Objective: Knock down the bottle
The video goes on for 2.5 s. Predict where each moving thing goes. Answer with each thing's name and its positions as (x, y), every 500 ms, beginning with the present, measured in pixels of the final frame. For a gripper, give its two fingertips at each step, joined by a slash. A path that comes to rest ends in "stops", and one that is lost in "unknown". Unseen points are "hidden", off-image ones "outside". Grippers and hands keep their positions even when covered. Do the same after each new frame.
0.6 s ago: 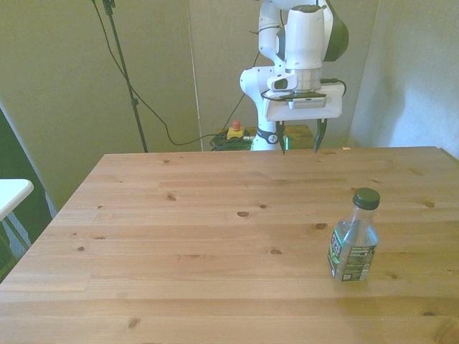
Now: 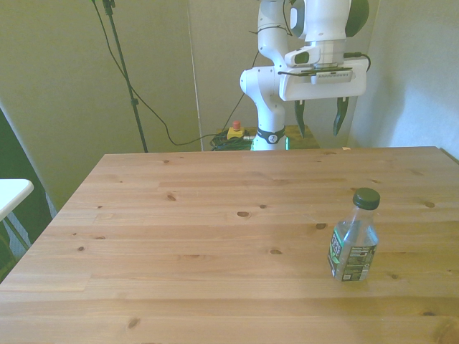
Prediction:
clear plastic bottle with dark cap: (355, 240) (355, 240) (355, 240) (357, 242) (359, 245) (362, 249)
robot gripper: (303, 138)/(335, 135) (311, 149)/(334, 148) (331, 172)/(340, 171) (346, 189)/(350, 189) (357, 204)/(361, 203) (368, 218)/(372, 218)

